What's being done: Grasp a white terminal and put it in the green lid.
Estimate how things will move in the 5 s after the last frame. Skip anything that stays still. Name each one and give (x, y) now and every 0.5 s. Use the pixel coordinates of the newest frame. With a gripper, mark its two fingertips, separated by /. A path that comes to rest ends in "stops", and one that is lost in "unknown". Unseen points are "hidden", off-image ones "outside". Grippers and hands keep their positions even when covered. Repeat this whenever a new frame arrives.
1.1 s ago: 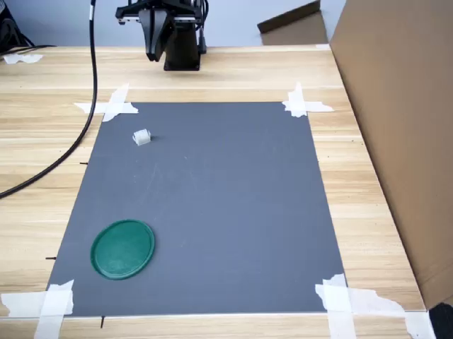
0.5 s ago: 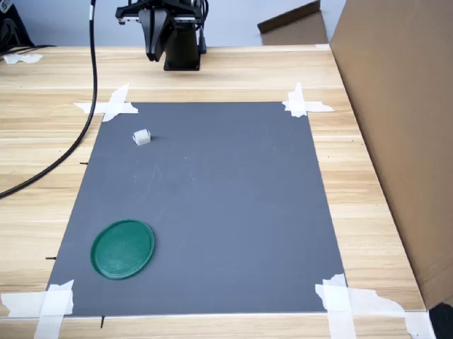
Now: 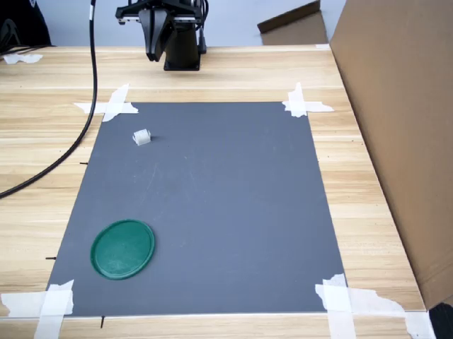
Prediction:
gripper: (154, 61)/(154, 61) (153, 60)/(153, 60) (155, 78)/(155, 78) (154, 79)/(154, 79) (141, 95)/(141, 95) (148, 98)/(126, 103) (156, 101)/(122, 117) (153, 125)/(122, 142) (155, 131)/(127, 147) (154, 129)/(134, 140) (150, 127)/(135, 135)

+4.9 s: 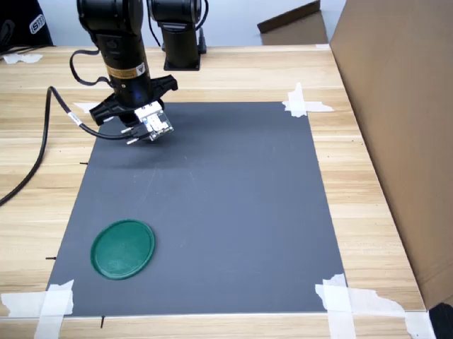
white terminal: (144, 134) (136, 131) (111, 145) (96, 177) (104, 204) hidden (120, 236) stops
gripper: (151, 128)/(136, 136) (142, 128)/(125, 136) (125, 126)/(99, 133) (106, 174)/(79, 182) (117, 205)/(93, 213) (126, 223)/(104, 231) (132, 229)/(95, 243) (127, 231)/(82, 246) (93, 188)/(93, 188) (87, 61)/(87, 61) (122, 41)/(122, 41)

